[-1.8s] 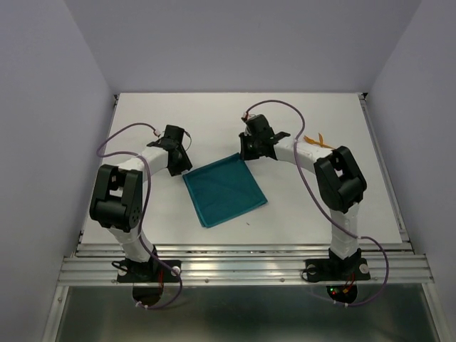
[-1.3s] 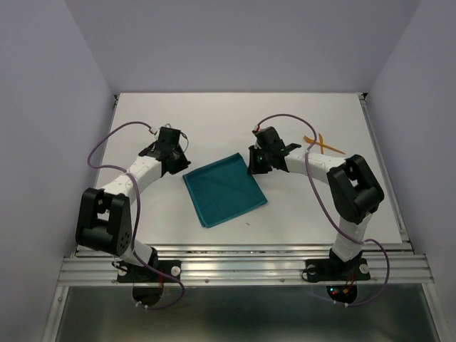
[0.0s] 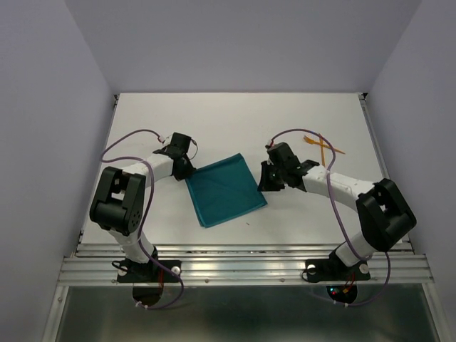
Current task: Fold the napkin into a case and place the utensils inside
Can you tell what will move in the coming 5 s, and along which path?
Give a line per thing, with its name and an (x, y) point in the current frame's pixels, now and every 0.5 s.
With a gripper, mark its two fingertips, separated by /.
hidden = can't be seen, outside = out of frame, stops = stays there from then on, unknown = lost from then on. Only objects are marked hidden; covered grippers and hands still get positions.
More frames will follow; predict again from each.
robot's left gripper: (188, 175)/(188, 175) (157, 156)/(163, 152) (141, 168)/(147, 162) (144, 170)/(150, 164) (145, 171)/(151, 166) (162, 183)/(175, 169) (179, 187)/(189, 173) (188, 187)/(195, 179) (193, 184)/(193, 184) stops
robot's right gripper: (257, 189)/(259, 189) (211, 176)/(221, 172) (181, 174)/(198, 165) (185, 181)/(200, 171) (192, 176)/(192, 176) (195, 183)/(196, 183) (192, 190)/(193, 190) (192, 190)/(192, 190) (191, 190)/(195, 187) (191, 190)/(202, 184) (191, 197)/(205, 185)

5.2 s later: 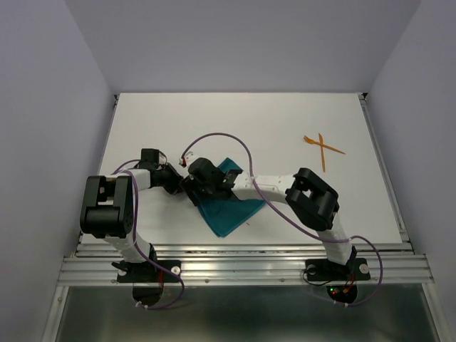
robot's left gripper: (192, 186)/(192, 186) (192, 187)/(192, 187) (189, 188)/(192, 183) (176, 180)/(182, 171) (184, 189)/(184, 189) (192, 194)/(192, 194) (196, 186)/(196, 186) (198, 187)/(198, 187) stops
robot's right gripper: (191, 196)/(204, 184) (197, 193)/(202, 189) (198, 193)/(198, 193) (201, 192)/(201, 192) (199, 189)/(199, 189) (200, 195)/(200, 195) (199, 197)/(201, 197) (198, 193)/(206, 193) (202, 199)/(216, 192) (207, 224)/(220, 212) (216, 224)/(219, 220)

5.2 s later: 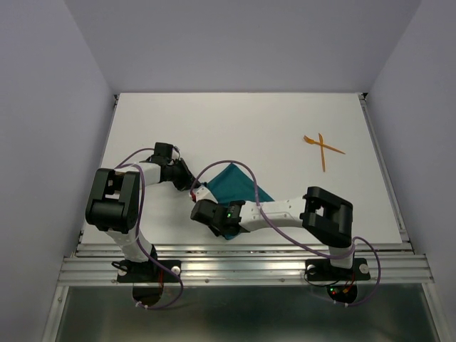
teal cloth napkin: (234, 200) (233, 201) (232, 202) (233, 202) (234, 202) (234, 202) (235, 202) (237, 202) (231, 206) stops
robot's left gripper: (201, 185)/(201, 185) (200, 185)/(200, 185) (200, 185)/(200, 185) (186, 183)/(198, 175) (177, 196)/(194, 184) (184, 204)/(199, 192) (188, 200)/(201, 190) (195, 197)/(195, 197) (191, 196)/(192, 196) stops
robot's right gripper: (217, 222)/(217, 222) (223, 221)/(223, 221) (218, 226)/(218, 226) (217, 224)/(217, 224) (219, 221)/(219, 221) (218, 220)/(218, 220) (220, 220)/(220, 220) (220, 220)/(220, 220) (217, 208)/(227, 206) (193, 213)/(209, 201) (193, 212)/(207, 199)

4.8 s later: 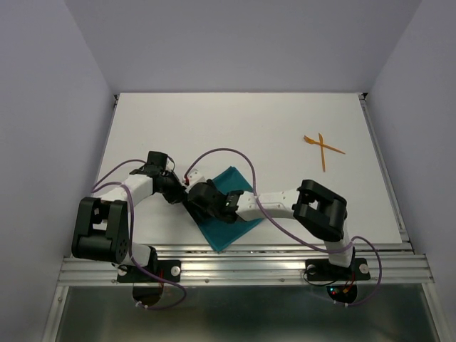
teal cloth napkin: (229, 208) (229, 208) (229, 208) (228, 208) (229, 207) (234, 205) (238, 203) stops
robot's left gripper: (190, 199)/(190, 198) (190, 199)/(190, 198) (190, 199)/(190, 198) (190, 198)/(190, 198) (185, 200)/(194, 192) (184, 197)/(194, 188) (182, 194)/(194, 183) (186, 194)/(196, 187) (189, 193)/(193, 190) (190, 201)/(201, 194) (192, 199)/(200, 194)
robot's right gripper: (194, 211)/(209, 199) (189, 209)/(204, 196) (188, 208)/(201, 196) (195, 200)/(195, 200) (196, 199)/(196, 199) (201, 198)/(201, 198) (200, 199)/(200, 199) (199, 202)/(199, 202) (202, 202)/(202, 202) stops

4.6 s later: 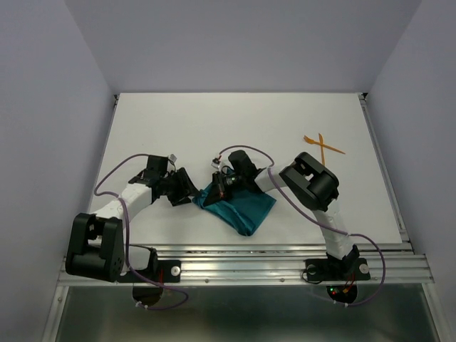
teal cloth napkin: (239, 201) (240, 201) (241, 201) (241, 201) (241, 200) (240, 200) (240, 199) (241, 198) (245, 199) (249, 200) (251, 201)
robot's left gripper: (190, 200)/(200, 194) (193, 198)/(200, 193) (196, 195)/(200, 192) (200, 193)/(201, 192) (201, 190)/(202, 189) (201, 190)/(202, 189) (202, 188)/(203, 187) (204, 186)/(205, 185) (210, 183)/(211, 182) (216, 182)/(217, 181) (220, 181)/(221, 181)
robot's right gripper: (203, 205)/(203, 205) (203, 204)/(203, 204) (203, 205)/(203, 205) (203, 205)/(205, 206) (205, 201)/(211, 202) (218, 210)/(223, 210) (228, 215)/(232, 214) (236, 212)/(236, 212) (240, 215)/(240, 215) stops

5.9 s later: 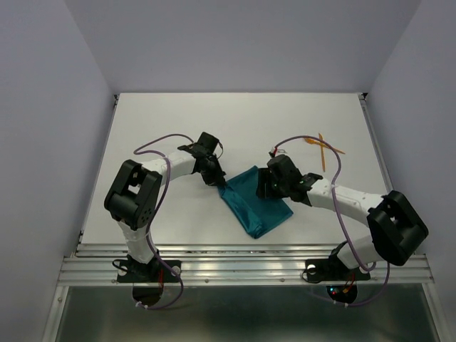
robot's left gripper: (224, 185)/(225, 184) (224, 184)/(226, 184) (227, 182)/(229, 182) (229, 182)/(230, 181) (229, 182)/(230, 182) (229, 181)/(231, 180) stops
robot's right gripper: (257, 191)/(271, 190) (266, 188)/(273, 188) (266, 188)/(267, 188) (265, 189)/(266, 189) (264, 189)/(266, 189) (264, 189)/(265, 189) (263, 189)/(264, 189) (261, 189)/(264, 189) (258, 186)/(273, 185) (249, 203)/(250, 203) (246, 208)/(247, 208)

